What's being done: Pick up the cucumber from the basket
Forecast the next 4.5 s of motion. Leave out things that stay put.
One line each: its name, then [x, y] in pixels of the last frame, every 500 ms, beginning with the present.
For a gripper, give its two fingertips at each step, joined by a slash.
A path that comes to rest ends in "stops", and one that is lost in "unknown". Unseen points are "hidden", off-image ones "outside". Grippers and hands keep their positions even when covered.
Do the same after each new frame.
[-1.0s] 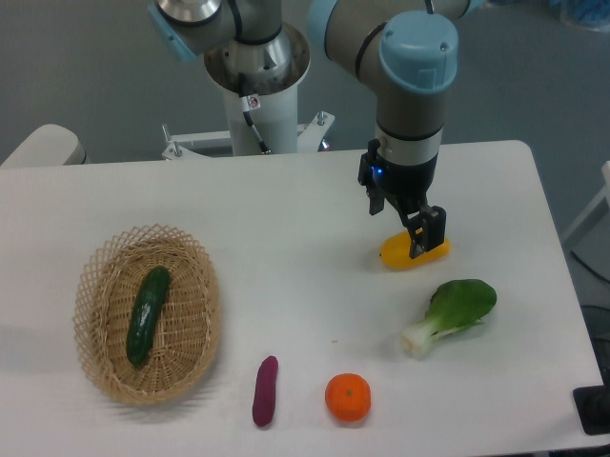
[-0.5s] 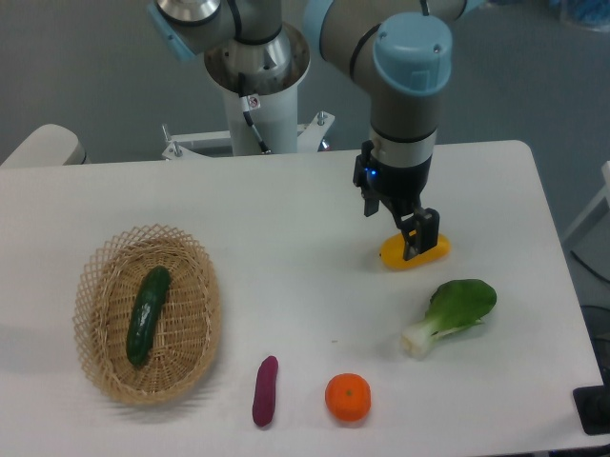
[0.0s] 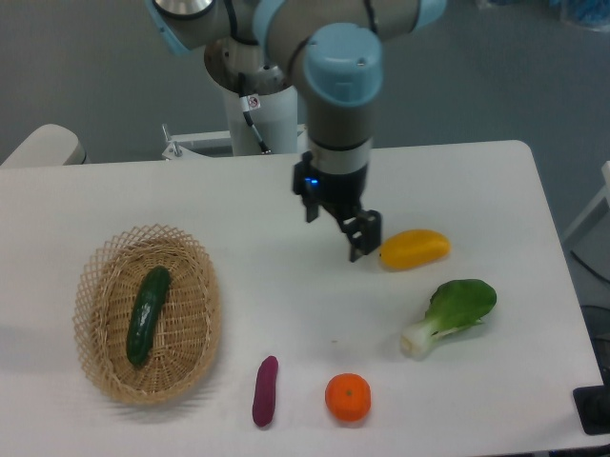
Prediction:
green cucumber: [147, 315] [147, 315] [147, 315] [147, 315] [147, 315] [147, 315] [146, 316] [162, 324] [245, 317] [347, 284]
gripper: [353, 257]/[313, 222] [269, 252]/[219, 231] [210, 280]/[157, 270] [186, 294]/[137, 280] [172, 303]/[125, 288] [172, 309]/[129, 295] [157, 306]/[146, 303] [160, 313]/[149, 310] [265, 305]/[254, 299] [381, 271]/[371, 263]

